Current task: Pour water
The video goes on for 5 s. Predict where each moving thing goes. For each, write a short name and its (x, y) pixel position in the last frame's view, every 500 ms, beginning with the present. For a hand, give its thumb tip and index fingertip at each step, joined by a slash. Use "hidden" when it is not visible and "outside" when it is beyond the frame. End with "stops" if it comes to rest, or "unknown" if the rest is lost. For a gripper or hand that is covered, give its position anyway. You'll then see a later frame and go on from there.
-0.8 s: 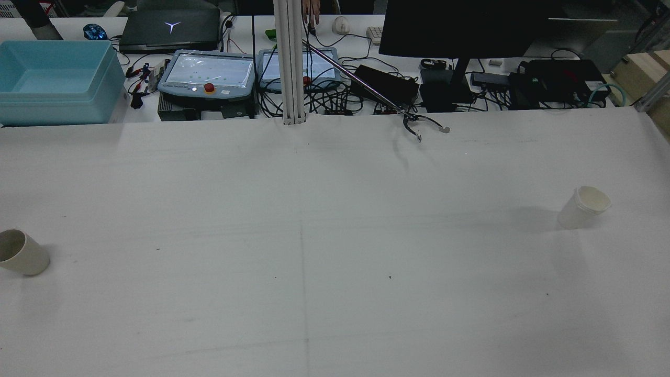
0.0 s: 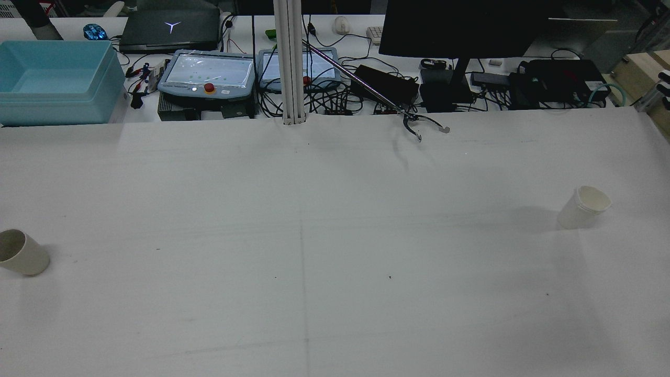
beige paper cup: (21, 252) (21, 252) (21, 252) (21, 252) (21, 252) (21, 252) (23, 247) (23, 243) (29, 229) (38, 208) (39, 199)
left robot hand: outside outside outside outside (3, 282)/(25, 202) (12, 279)/(49, 201) (24, 279)/(46, 220) (26, 275)/(38, 220) (37, 255)/(40, 207) (52, 229)/(48, 183) (55, 219)/(49, 172)
right robot hand: (669, 117)/(660, 73) (655, 123)/(650, 71) (644, 128)/(641, 72) (640, 129)/(637, 74) (641, 131)/(638, 75) (641, 132)/(638, 77) (643, 134)/(639, 79) (644, 133)/(640, 76) (649, 145)/(646, 90) (653, 179)/(647, 130) (625, 202)/(616, 155)

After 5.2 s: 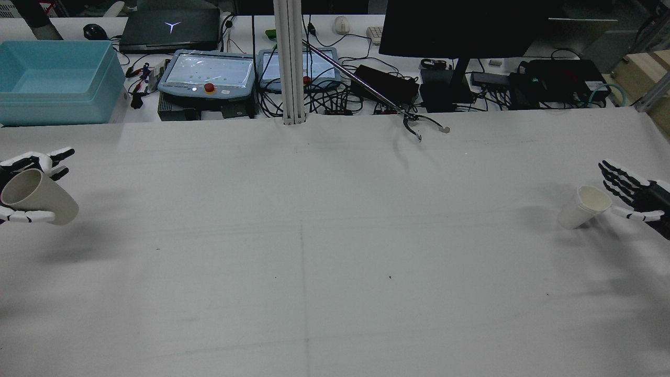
beige paper cup: (39, 197) (35, 198) (35, 199) (58, 192) (130, 182) (268, 179) (285, 175) (276, 155) (255, 154) (201, 160) (143, 163)
white paper cup: (584, 207) (581, 204) (577, 200) (572, 175) (564, 131) hidden hidden (360, 84) (402, 61) (509, 27) (584, 33)
left robot hand: (54, 217)/(48, 171) (51, 218)/(45, 172) (50, 219)/(44, 174) (74, 212)/(69, 168) (144, 201)/(141, 156) (283, 200)/(281, 154) (300, 196)/(299, 150) (292, 176)/(291, 130) (270, 175)/(270, 128) (215, 180)/(215, 133) (156, 182)/(155, 135)
right robot hand: (610, 208)/(602, 160) (586, 213)/(574, 167) (574, 215)/(556, 177) (574, 192)/(547, 160) (565, 149)/(537, 115) outside (451, 5)/(419, 3) (378, 110)/(352, 50) (412, 83)/(379, 44) (510, 49)/(472, 15) (579, 54)/(542, 34)

